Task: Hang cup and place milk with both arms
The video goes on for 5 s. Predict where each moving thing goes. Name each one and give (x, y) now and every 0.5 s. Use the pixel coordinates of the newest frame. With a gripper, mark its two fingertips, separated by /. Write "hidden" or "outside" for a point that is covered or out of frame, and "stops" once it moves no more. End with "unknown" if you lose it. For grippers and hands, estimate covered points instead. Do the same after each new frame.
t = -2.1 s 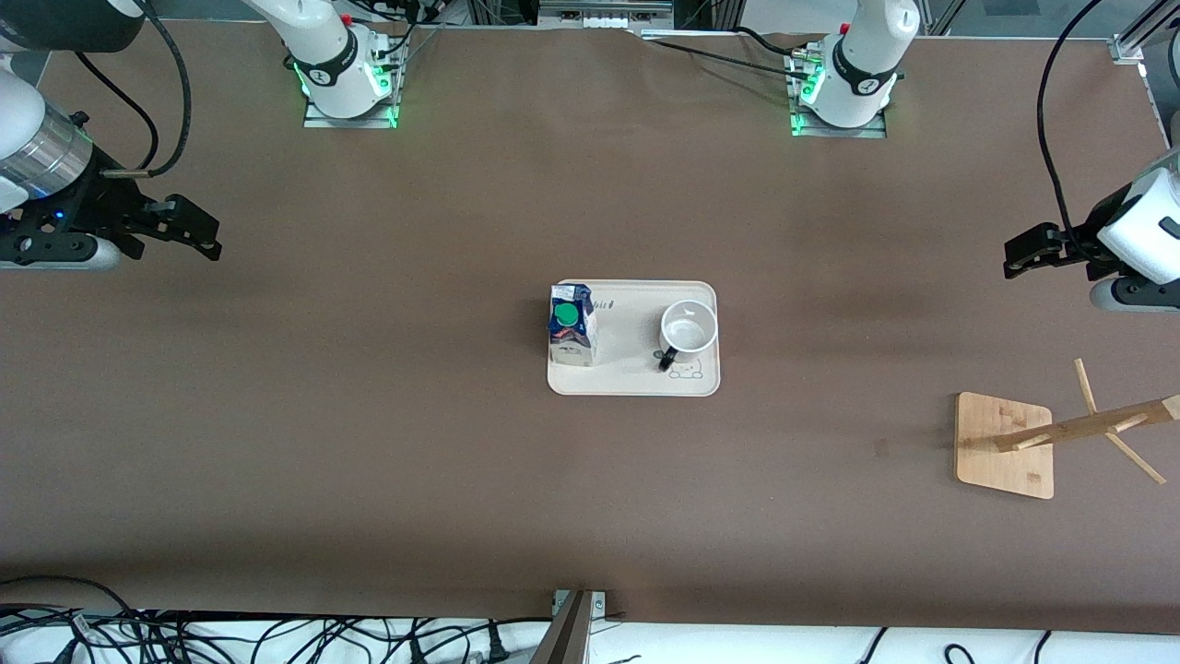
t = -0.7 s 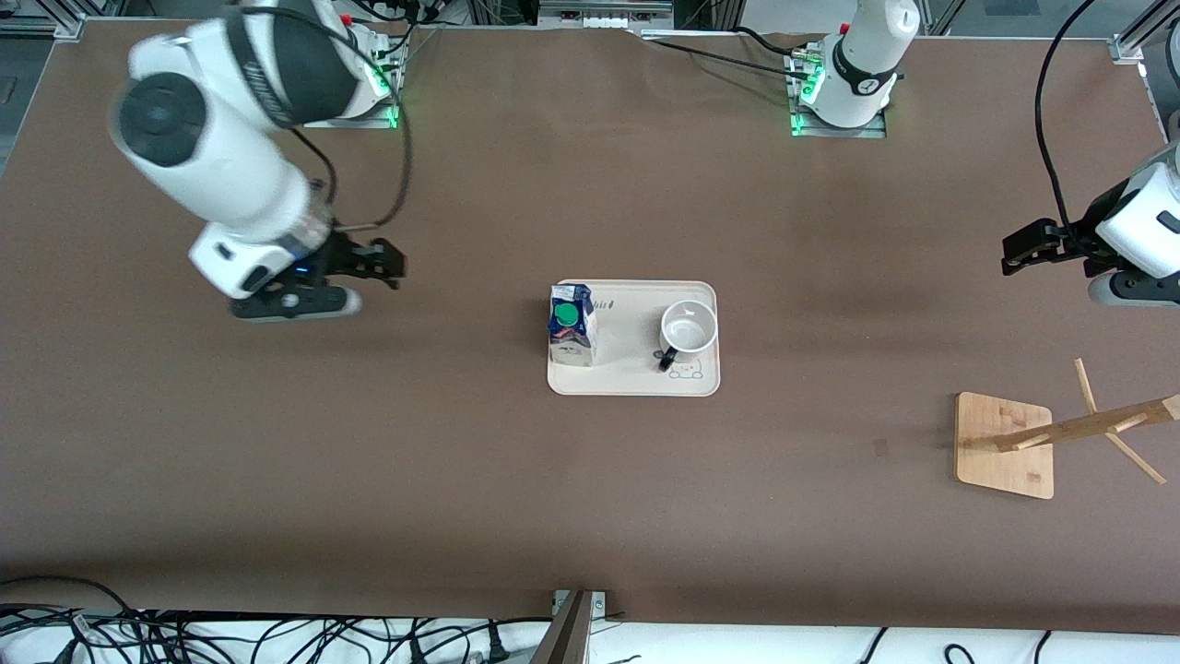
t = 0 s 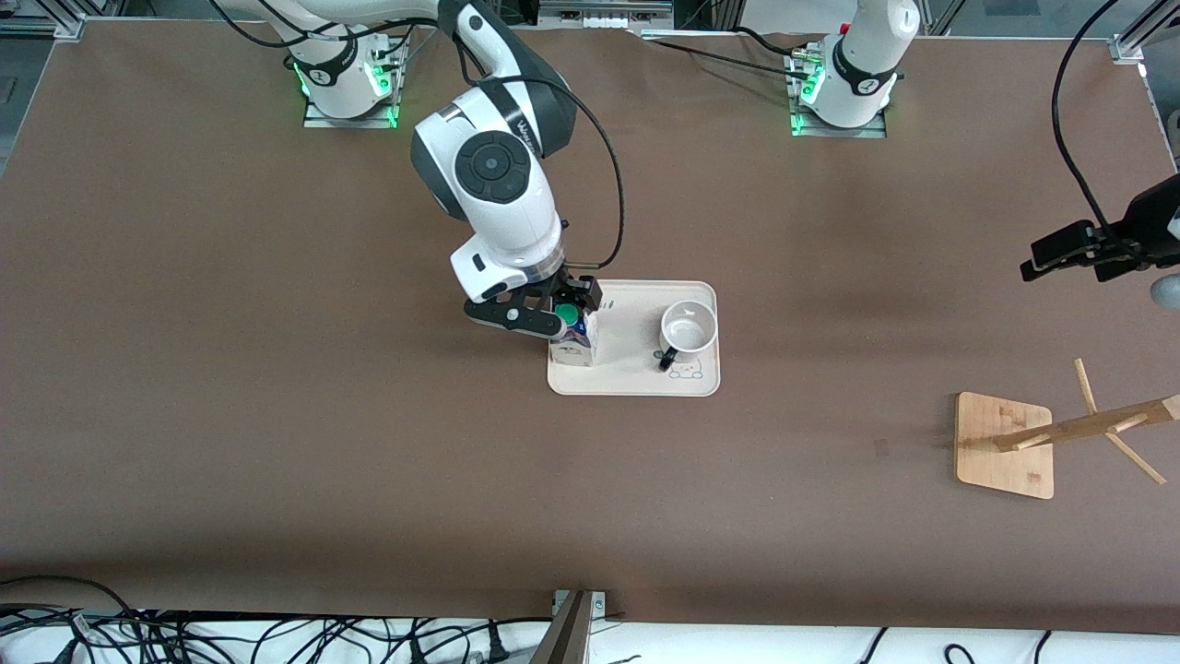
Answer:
blue and white milk carton: (572, 325) (572, 325) (572, 325) (470, 339) (321, 341) stops
robot's left gripper: (1025, 274)/(1094, 275) (1021, 281)/(1090, 282) (1006, 281)/(1074, 284) (916, 294)/(980, 304) (804, 293)/(862, 313) (713, 289)/(764, 316) (666, 287)/(711, 318) (649, 286)/(689, 317) (654, 294)/(693, 325) (654, 297)/(692, 328) (662, 305)/(695, 332)
robot's right gripper: (524, 297)/(579, 310) (548, 297)/(601, 309) (556, 309)/(578, 313) (449, 315)/(474, 317) (296, 329)/(321, 327) (301, 325)/(325, 323) (277, 327)/(329, 322) (214, 297)/(278, 293) (156, 239)/(228, 234) (143, 239)/(216, 236) (144, 251)/(217, 249)

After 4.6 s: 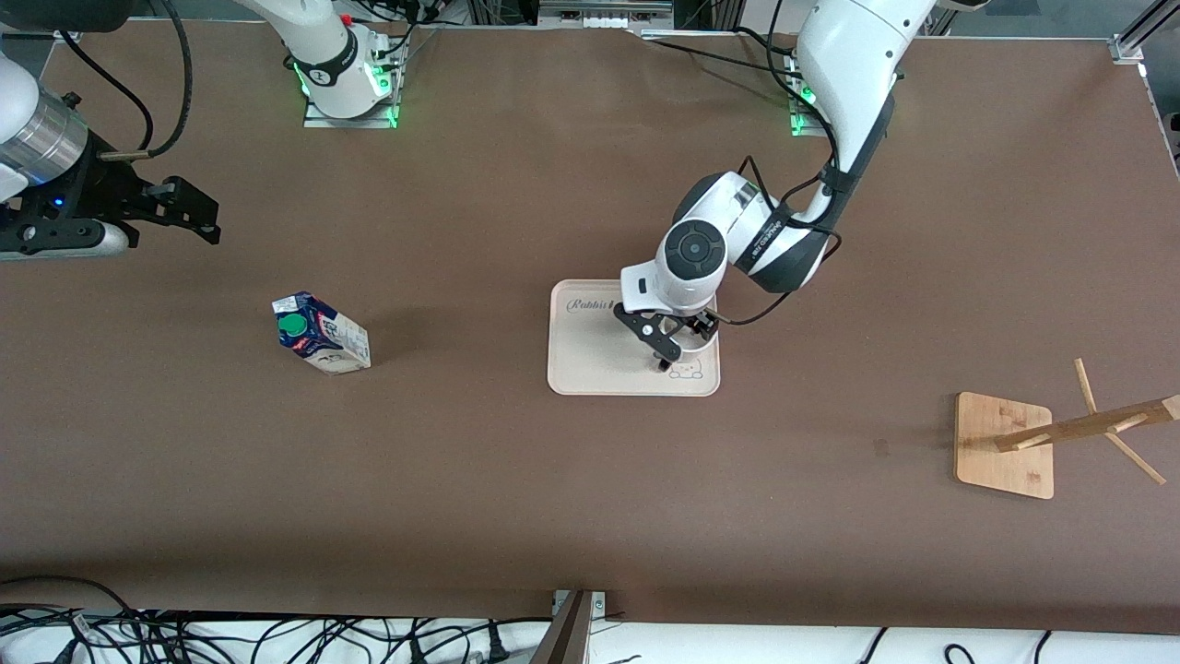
white smiley mug with black handle: (688, 330) (688, 330) (694, 335) (695, 345) (818, 374) (947, 398) (1029, 400) (1063, 394) (1080, 398) (1096, 401) (1090, 422)
robot's left gripper: (655, 298)/(693, 328) (665, 309)/(690, 329) (673, 319)/(675, 321) (666, 329)/(668, 331) (766, 340)/(770, 342) (921, 378)/(926, 379) (1002, 379)/(1006, 380) (1042, 379)/(1046, 380) (1047, 388)/(1051, 388) (1070, 387)/(1074, 388) (1070, 385)/(1075, 386)

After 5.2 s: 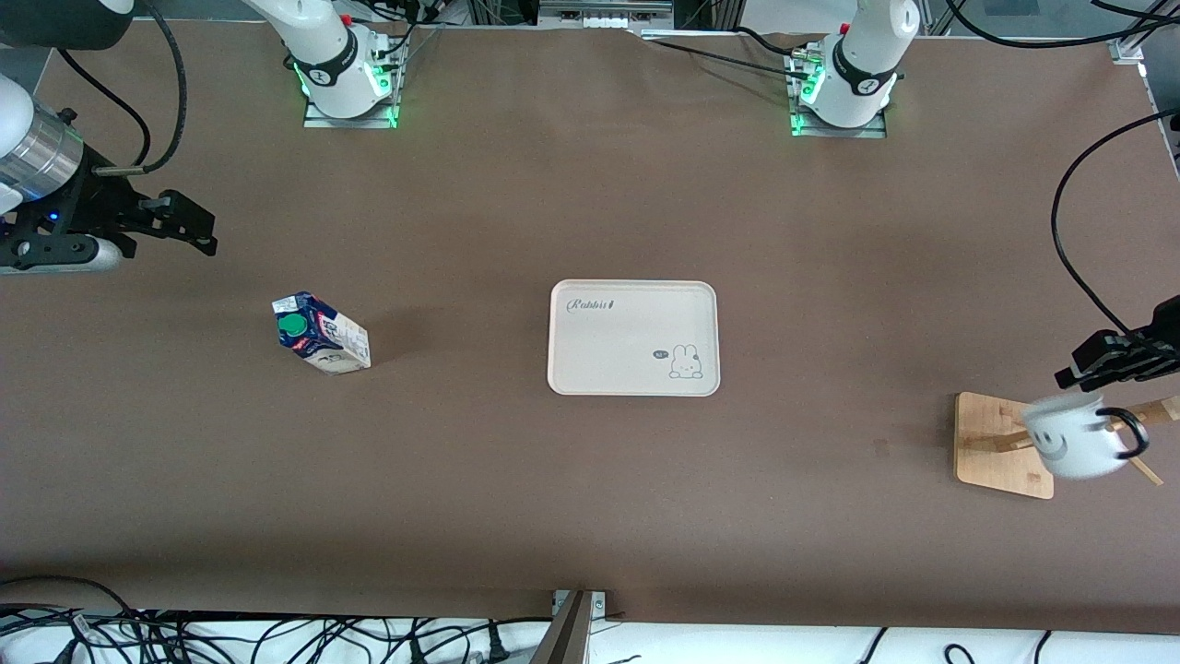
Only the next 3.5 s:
robot's left gripper: (1061, 383)/(1081, 386) (1062, 332)/(1124, 348) (1009, 282)/(1076, 293) (970, 244)/(1046, 258) (981, 244)/(1056, 253) (1015, 241)/(1091, 250) stops

